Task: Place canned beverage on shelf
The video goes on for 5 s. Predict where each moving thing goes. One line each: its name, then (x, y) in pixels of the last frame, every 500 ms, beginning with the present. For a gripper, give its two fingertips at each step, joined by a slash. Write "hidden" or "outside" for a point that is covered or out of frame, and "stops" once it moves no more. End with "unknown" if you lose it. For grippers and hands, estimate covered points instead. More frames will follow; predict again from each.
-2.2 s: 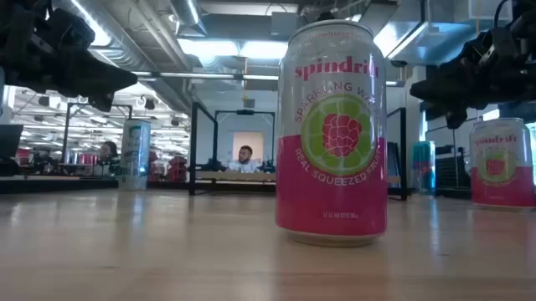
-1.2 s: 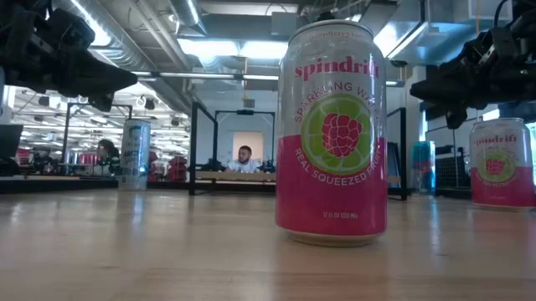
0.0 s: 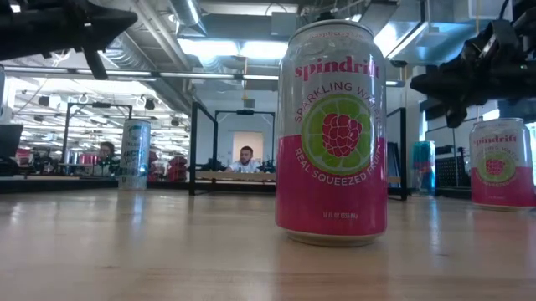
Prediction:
blue and silver Red Bull can: hidden hidden hidden hidden hidden hidden hidden hidden (252, 100) (240, 123) (237, 129)
robot's left gripper: (137, 16)/(137, 16) outside outside (271, 8)/outside (301, 67)/(319, 46) (293, 126)/(312, 114) (296, 130)/(308, 124) (285, 61)/(293, 54) (251, 85)/(257, 82) (244, 108)/(248, 104) (241, 121)/(245, 118)
robot's right gripper: (411, 83)/(410, 86) (408, 82)/(408, 85) (408, 79)/(408, 82) (408, 78)/(408, 83) (409, 73)/(406, 97) (408, 78)/(407, 102) (407, 85)/(407, 109) stops

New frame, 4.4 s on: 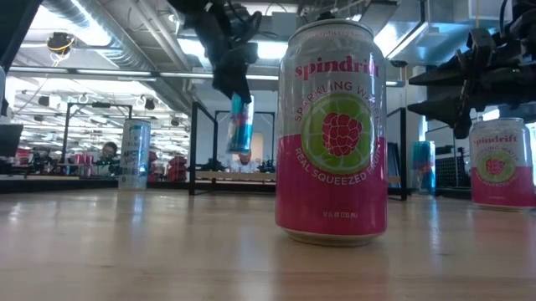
blue and silver Red Bull can: (240, 122) (238, 128) (235, 134) (232, 140) stops
robot's left gripper: (245, 106)/(249, 102) (241, 119)/(245, 116) (239, 123)/(243, 120) (240, 123)/(244, 119) (236, 124)/(242, 121) (247, 94)/(254, 89) (241, 68)/(246, 58) (225, 70)/(228, 61) stops
robot's right gripper: (408, 87)/(407, 111) (407, 88)/(408, 111) (407, 88)/(408, 111) (407, 88)/(408, 113) (407, 87)/(408, 113) (409, 79)/(413, 101) (404, 82)/(423, 90) (396, 109)/(419, 108) (403, 123)/(429, 123) (411, 137)/(436, 131) (410, 146)/(436, 141)

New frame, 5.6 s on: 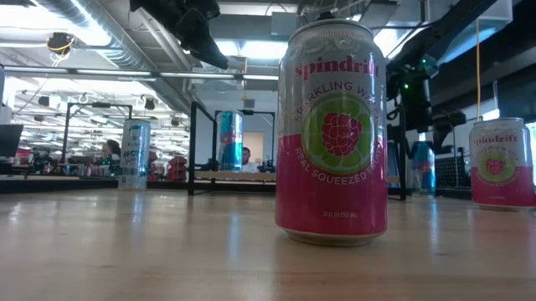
blue and silver Red Bull can: (424, 168) (428, 166) (407, 99) hidden hidden (277, 151) (273, 153) (269, 154) (266, 156) (266, 156) (259, 154)
robot's left gripper: (228, 67)/(227, 62) (228, 68)/(227, 62) (226, 70)/(228, 65) (231, 59)/(234, 47) (208, 58)/(214, 41) (205, 53)/(213, 35) (206, 51)/(215, 33) (228, 50)/(237, 31) (262, 91)/(270, 79) (274, 123)/(284, 114) (271, 126)/(276, 120)
robot's right gripper: (410, 158)/(434, 154) (415, 151)/(431, 147) (395, 88)/(409, 85) (342, 48)/(353, 52) (298, 72)/(307, 79) (273, 129)/(285, 132) (259, 126)/(279, 133) (296, 43)/(308, 60) (357, 59)/(367, 74) (372, 89)/(383, 100) (363, 85)/(375, 94)

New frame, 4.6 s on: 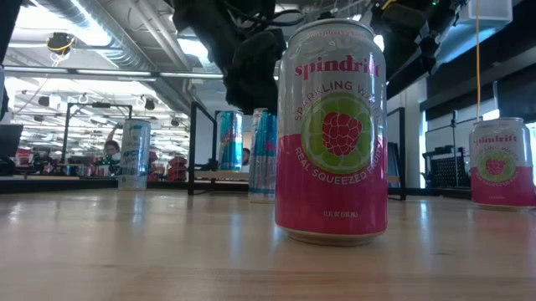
blue and silver Red Bull can: (266, 156) (257, 154) (242, 145) (227, 136) (220, 134) stops
robot's left gripper: (275, 125)/(284, 116) (265, 121)/(269, 114) (239, 77)/(239, 72) (234, 100)/(232, 96) (229, 112)/(226, 108) (227, 113)/(225, 110) (227, 113)/(225, 110) (226, 114)/(225, 110) (237, 79)/(239, 70) (240, 54)/(239, 29) (240, 61)/(239, 32)
robot's right gripper: (372, 89)/(383, 100) (363, 85)/(375, 94) (355, 78)/(367, 89) (349, 72)/(362, 85) (343, 65)/(357, 81) (342, 65)/(357, 81) (342, 65)/(357, 81) (343, 65)/(357, 81) (344, 63)/(356, 81) (394, 41)/(400, 65) (470, 107)/(485, 111)

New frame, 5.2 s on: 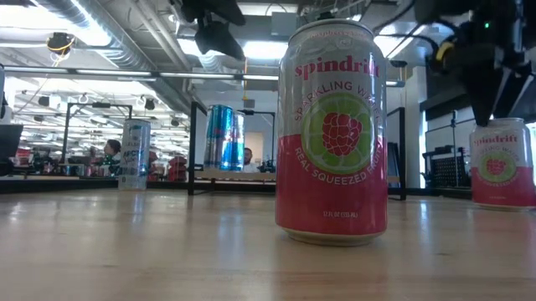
pink and white Spindrift can: (502, 164) (508, 164) (459, 150) (384, 144) (378, 161) (374, 161) (374, 161) hidden hidden hidden hidden
robot's left gripper: (244, 56)/(244, 25) (245, 55)/(245, 23) (245, 49)/(245, 15) (237, 63)/(239, 31) (234, 80)/(238, 50) (234, 81)/(238, 51) (234, 81)/(238, 51) (235, 80)/(240, 50) (232, 71)/(238, 39) (211, 35)/outside (207, 40)/(209, 5)
robot's right gripper: (481, 128)/(500, 127) (492, 145)/(507, 143) (446, 120)/(451, 127) (380, 114)/(378, 122) (370, 134)/(364, 137) (381, 90)/(369, 105) (381, 106)/(379, 125) (366, 129)/(361, 142) (355, 130)/(352, 138) (324, 72)/(326, 84) (298, 91)/(302, 100)

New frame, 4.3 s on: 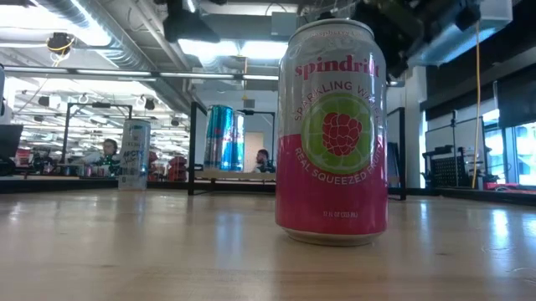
robot's left gripper: (220, 41)/(224, 5) (207, 39)/(210, 4) (206, 41)/(205, 6) (207, 44)/(207, 12) (208, 44)/(208, 12) (209, 42)/(209, 9) (207, 27)/outside (192, 22)/outside outside outside outside
robot's right gripper: (337, 91)/(336, 103) (308, 71)/(312, 81) (282, 113)/(288, 119) (259, 130)/(266, 134) (257, 128)/(268, 134) (278, 80)/(286, 89) (299, 12)/(295, 36) outside/(328, 38) outside outside/(330, 23) outside/(316, 40)

